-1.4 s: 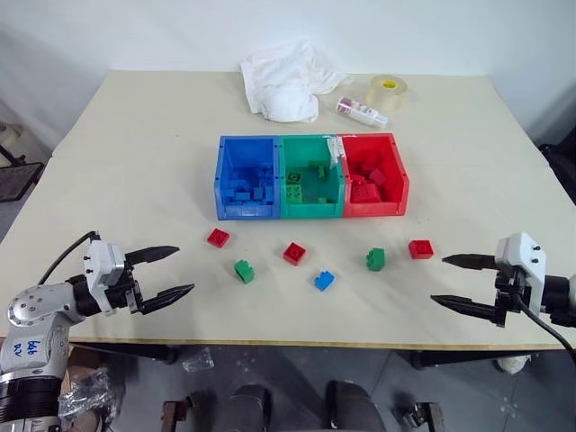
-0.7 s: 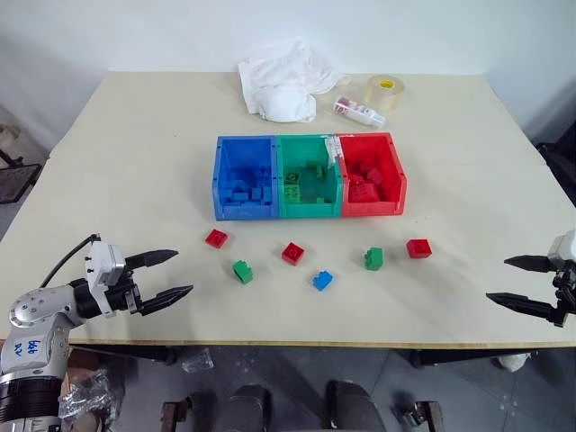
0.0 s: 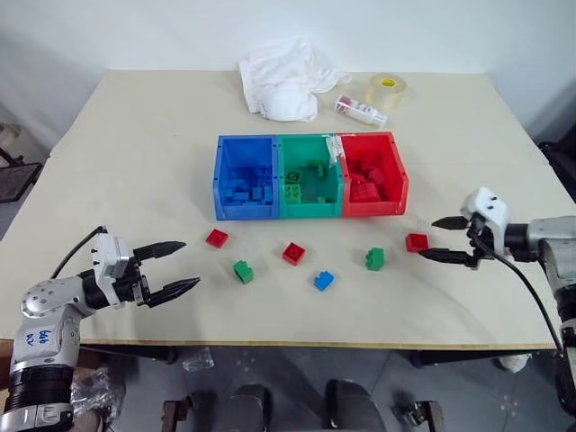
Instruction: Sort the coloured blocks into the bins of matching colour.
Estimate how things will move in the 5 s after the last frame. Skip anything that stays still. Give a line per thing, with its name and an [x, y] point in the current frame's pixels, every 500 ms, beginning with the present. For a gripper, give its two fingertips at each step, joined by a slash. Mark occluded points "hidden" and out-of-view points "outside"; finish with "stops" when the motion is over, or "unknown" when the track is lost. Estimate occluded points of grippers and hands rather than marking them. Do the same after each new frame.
red block: [417, 243] [391, 212] [365, 181] [352, 167] [350, 166] [352, 166] [354, 166] hidden hidden hidden [350, 166]
green block: [375, 259] [373, 259] [371, 258] [370, 258] [371, 258] [373, 258] [374, 257] [347, 225] [319, 193] [305, 175] [313, 177]
left gripper: [186, 244]/[201, 279] [192, 241]/[207, 276] [197, 238]/[213, 272] [200, 238]/[216, 272] [203, 240]/[217, 276] [205, 240]/[219, 276] [207, 243]/[220, 281] [208, 241]/[222, 279] [208, 240]/[223, 278] stops
right gripper: [431, 224]/[418, 252] [407, 191]/[393, 219] [384, 157]/[368, 185] [396, 166]/[380, 198] [428, 212]/[413, 248] [392, 230]/[383, 262] [364, 247]/[360, 268] [340, 210]/[332, 236] [316, 173]/[304, 204] [321, 166]/[309, 201] [395, 224]/[389, 261]

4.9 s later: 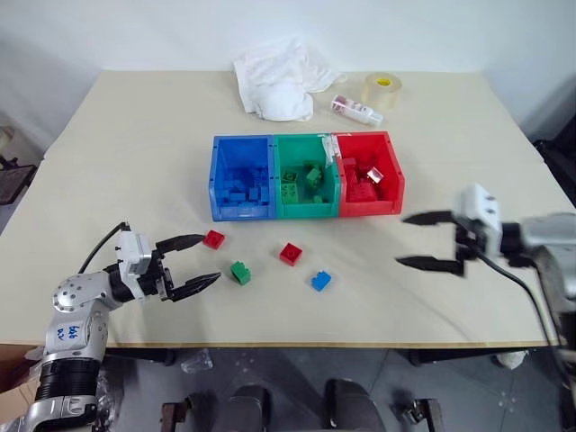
blue block: [320, 281] [319, 280] [318, 278] [316, 274] [262, 194] [247, 176] [243, 173] [243, 170] [240, 170] stops
left gripper: [206, 236]/[221, 274] [204, 238]/[219, 276] [202, 241]/[218, 279] [200, 244]/[216, 282] [199, 239]/[216, 276] [199, 238]/[215, 276] [198, 239]/[214, 276] [197, 242]/[211, 279] [198, 244]/[213, 282] [199, 247]/[214, 284] [201, 246]/[217, 284]
right gripper: [401, 220]/[395, 259] [370, 236]/[367, 268] [338, 251]/[339, 277] [313, 266]/[316, 282] [267, 185]/[265, 203] [297, 190]/[293, 215] [344, 216]/[340, 249] [408, 249]/[402, 288] [365, 246]/[360, 277] [323, 243]/[317, 267] [289, 237]/[283, 255]

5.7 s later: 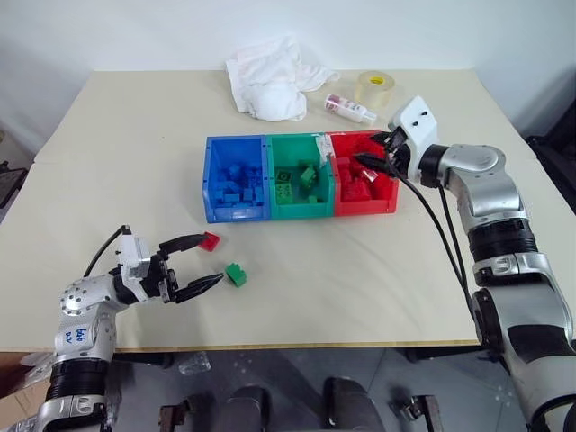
red block: [343, 165] [347, 164] [340, 162] [353, 164] [355, 164] [359, 165] [360, 165] [358, 164] [353, 162] [348, 162] [354, 163]
green block: [308, 177] [312, 177] [306, 177] [318, 177] [320, 177] [324, 178] [325, 178] [323, 178] [315, 179] [306, 181] [312, 182]
blue block: [234, 172] [239, 171] [232, 172] [245, 171] [247, 171] [251, 171] [252, 171] hidden hidden [240, 170] [246, 170]
red block: [366, 155] [361, 172] [354, 171] [367, 173] [369, 173] [372, 174] [373, 173] [372, 172] [367, 171] [361, 171] [368, 172]
green block: [236, 274] [239, 274] [235, 274] [244, 272] [245, 270] [249, 262] [271, 218] [307, 167] [317, 171] [311, 171] [317, 172]
red block: [209, 241] [212, 240] [207, 241] [218, 238] [219, 237] [222, 236] [223, 236] [222, 236] hidden [213, 239] [218, 238]
left gripper: [206, 236]/[224, 274] [212, 232]/[227, 270] [186, 258]/[205, 294] [159, 285]/[185, 319] [218, 255]/[238, 288] [250, 246]/[261, 270] [270, 211]/[283, 227] [306, 156]/[324, 177] [301, 157]/[321, 189] [211, 206]/[229, 240] [158, 245]/[180, 276]
right gripper: [369, 137]/[353, 156] [381, 149]/[360, 184] [406, 226]/[405, 265] [385, 217]/[385, 255] [381, 217]/[378, 256] [391, 222]/[384, 259] [402, 216]/[390, 253] [415, 208]/[396, 245] [416, 204]/[397, 241] [403, 204]/[395, 244] [399, 213]/[400, 254]

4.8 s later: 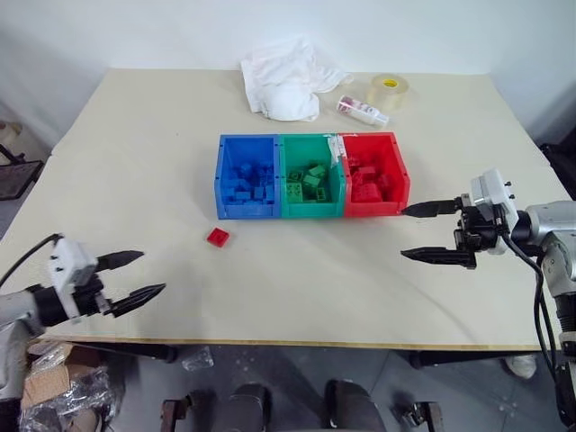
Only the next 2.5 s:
red block: [218, 238] [219, 238] [216, 238] [239, 237] [359, 159] [380, 182]
left gripper: [144, 253]/[167, 284] [180, 234]/[201, 264] [212, 230]/[224, 248] [248, 229]/[256, 242] [367, 149]/[375, 167] [380, 124]/[411, 150]
right gripper: [400, 212]/[400, 253] [398, 215]/[399, 256] [402, 218]/[400, 259] [408, 220]/[402, 260] [424, 228]/[410, 269] [431, 228]/[414, 268]

